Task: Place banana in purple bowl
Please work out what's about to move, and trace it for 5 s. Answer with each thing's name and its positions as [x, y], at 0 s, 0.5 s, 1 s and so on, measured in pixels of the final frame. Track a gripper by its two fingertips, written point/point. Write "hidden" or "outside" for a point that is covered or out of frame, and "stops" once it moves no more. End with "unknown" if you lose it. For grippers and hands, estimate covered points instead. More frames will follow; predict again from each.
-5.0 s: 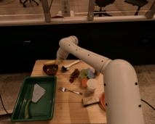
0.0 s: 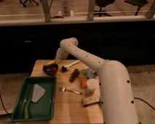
robot's right gripper: [57, 62]/[56, 61] [57, 62]/[57, 61] [57, 62]/[57, 61] [57, 62]/[57, 61] [57, 61]/[57, 61] [57, 61]/[57, 60] [57, 61]/[57, 60] [57, 61]/[57, 60] [57, 61]/[57, 60] [58, 63]/[56, 58] [60, 67]/[54, 55]

